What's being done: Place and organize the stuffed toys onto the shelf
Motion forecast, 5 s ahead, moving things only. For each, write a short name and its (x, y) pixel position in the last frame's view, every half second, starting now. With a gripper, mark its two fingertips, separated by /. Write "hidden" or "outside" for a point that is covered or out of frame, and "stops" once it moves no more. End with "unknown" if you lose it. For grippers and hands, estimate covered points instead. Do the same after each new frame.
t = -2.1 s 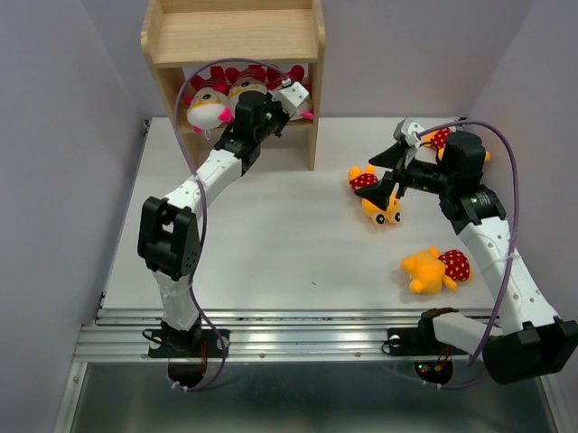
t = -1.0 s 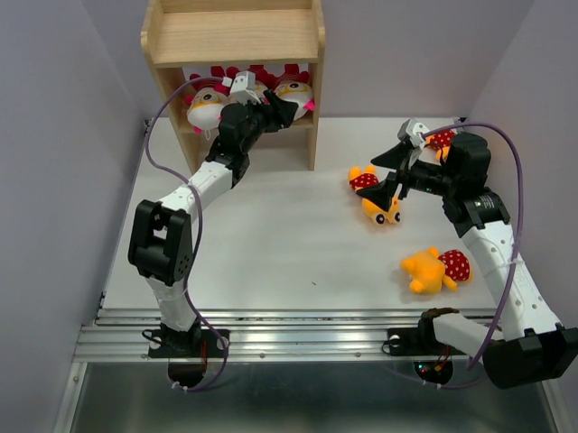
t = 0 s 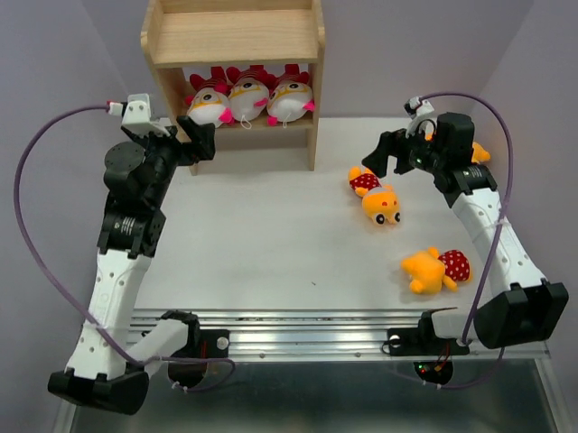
orange plush in polka-dot shorts: (375, 196) (375, 196) (375, 198) (359, 207) (329, 235) (318, 242) (313, 240) (307, 247) (304, 237) (298, 195) (291, 131)
robot's left gripper: (178, 125)/(213, 123) (181, 200)/(212, 196) (203, 213)/(229, 209) (234, 219)/(251, 211) (277, 224)/(294, 215) (297, 230)/(311, 222) (294, 231)/(295, 230) (294, 234)/(295, 233) (297, 233)/(298, 232) (273, 204)/(288, 200) (200, 189)/(227, 185)
robot's right gripper: (363, 159)/(388, 150) (366, 178)/(389, 169) (375, 205)/(390, 195) (375, 211)/(376, 210) (342, 240)/(342, 239) (333, 240)/(333, 238) (343, 255)/(332, 225) (344, 258)/(330, 230) (326, 262)/(320, 252) (315, 220)/(315, 220) (301, 111)/(301, 110)

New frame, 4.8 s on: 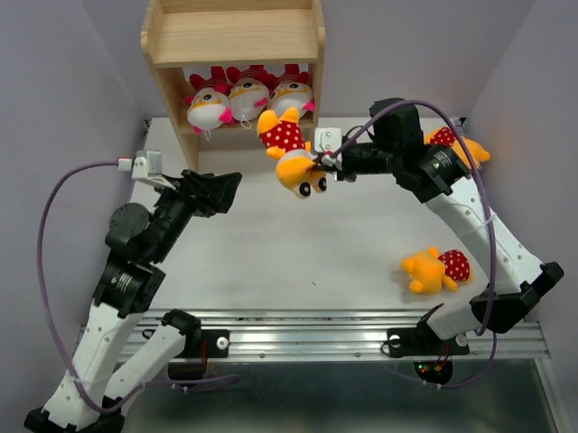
orange plush in polka-dot shorts: (292, 154) (291, 105) (290, 55) (288, 16) (287, 19) stops
orange plush in polka-dot shorts: (456, 149) (456, 149) (456, 149) (456, 149) (456, 149) (456, 149) (456, 149) (456, 149) (456, 149) (445, 147) (432, 145)
robot's left gripper: (215, 173)/(241, 172) (200, 204)/(227, 200) (198, 211)/(225, 207) (200, 214)/(225, 209) (203, 216)/(227, 210) (203, 216)/(228, 211) (214, 218)/(239, 214) (225, 219)/(249, 216) (225, 223)/(248, 220) stops
robot's right gripper: (308, 164)/(308, 163) (291, 64)/(291, 63) (290, 36)/(291, 35) (293, 35)/(308, 17) (295, 36)/(321, 10) (306, 54)/(338, 18) (371, 168)/(394, 145) (430, 171)/(455, 153) (449, 152)/(466, 129) (459, 161)/(470, 145) (457, 159)/(457, 159)

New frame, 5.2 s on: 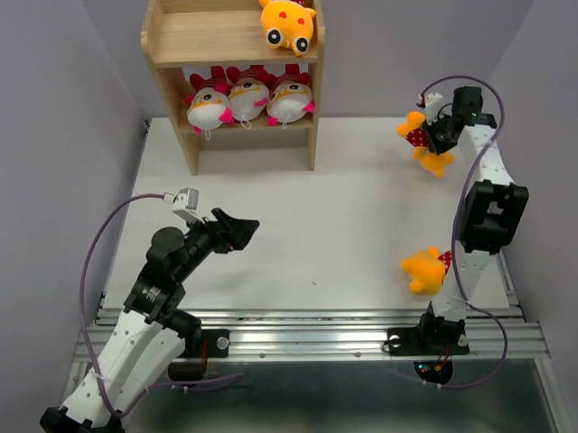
orange plush in polka-dot shorts: (425, 144) (311, 204) (301, 204) (299, 199) (292, 200) (281, 189) (270, 181) (290, 192) (290, 189) (298, 191) (303, 190)
robot's left gripper: (236, 223)/(257, 221) (259, 217)/(274, 220) (282, 227)/(295, 233) (294, 220)/(298, 221) (282, 223)/(282, 223) (277, 207)/(277, 207) (270, 209)/(270, 209) (287, 217)/(287, 217) (283, 214)/(293, 215) (274, 206)/(290, 209) (289, 207)/(295, 207)
robot's right gripper: (429, 150)/(429, 150) (321, 210)/(321, 210) (310, 210)/(310, 210) (308, 205)/(308, 205) (303, 209)/(303, 209) (309, 209)/(306, 203) (313, 195)/(310, 174) (295, 195)/(302, 176) (290, 180)/(290, 180) (299, 181)/(299, 181) (307, 182)/(307, 182)

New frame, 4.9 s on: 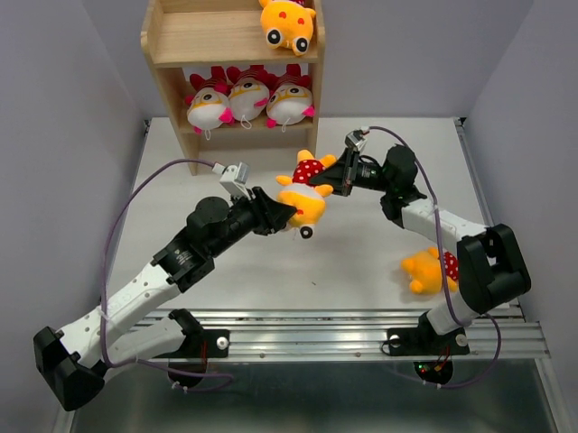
orange plush in polka-dot shorts: (304, 192) (294, 176) (279, 143) (259, 70) (232, 16) (234, 17) (236, 17) (233, 17) stops
robot's left gripper: (287, 207)/(295, 207) (290, 202)/(290, 202) (267, 169)/(267, 169) (260, 96)/(260, 96) (224, 20)/(224, 20) (228, 17)/(228, 17) (230, 29)/(231, 29) (217, 33)/(240, 24) (198, 19)/(226, 6) (167, 89)/(202, 84) (215, 207)/(239, 206)
robot's right gripper: (307, 182)/(307, 183) (313, 176)/(313, 183) (343, 157)/(348, 150) (352, 176)/(363, 165) (355, 191)/(369, 178) (357, 195)/(372, 181) (357, 199)/(372, 185) (357, 199)/(372, 185) (358, 202)/(373, 187) (380, 198)/(404, 184) (413, 238)/(434, 223)

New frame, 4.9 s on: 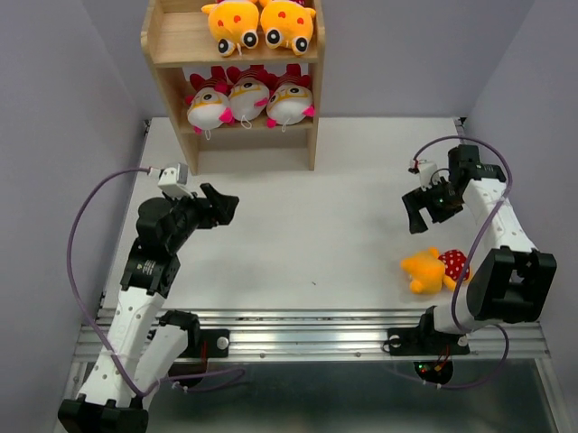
orange plush in polka-dot shorts: (436, 270) (437, 271) (413, 252) (370, 213) (351, 205) (350, 206) (350, 207) (354, 177) (347, 173) (339, 178) (328, 185)
robot's left gripper: (211, 198)/(236, 197) (232, 220)/(252, 219) (262, 236)/(280, 238) (290, 234)/(309, 238) (323, 233)/(340, 248) (333, 220)/(350, 239) (342, 212)/(358, 231) (325, 205)/(339, 217) (335, 200)/(344, 197) (343, 195)/(343, 195) (317, 199)/(317, 199)
robot's right gripper: (410, 232)/(433, 219) (421, 269)/(430, 248) (422, 270)/(423, 269) (369, 202)/(369, 201) (352, 193)/(352, 193) (352, 194)/(352, 194) (351, 195)/(351, 195) (355, 168)/(355, 167) (349, 172)/(350, 170) (346, 176)/(346, 174) (345, 210)/(349, 177)

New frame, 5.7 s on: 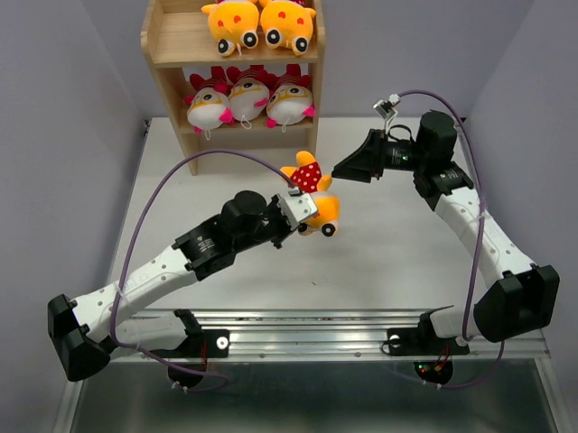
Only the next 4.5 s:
orange plush in polka-dot shorts: (312, 196) (320, 196) (325, 188) (332, 176) (330, 169) (325, 163) (241, 81) (187, 16) (174, 7) (178, 14)
robot's left gripper: (301, 219)/(301, 219) (316, 220)/(316, 220) (296, 204)/(320, 227) (301, 207)/(323, 212) (320, 194)/(339, 194) (315, 186)/(316, 186) (229, 113)/(230, 113) (180, 42)/(182, 42) (165, 19)/(166, 19) (172, 36)/(178, 34)
robot's right gripper: (331, 173)/(333, 168) (315, 177)/(317, 177) (321, 164)/(321, 164) (331, 155)/(331, 154) (335, 149)/(335, 149) (334, 149)/(339, 144) (350, 145)/(369, 119) (353, 168)/(374, 145) (357, 179)/(380, 157) (358, 178)/(381, 157)

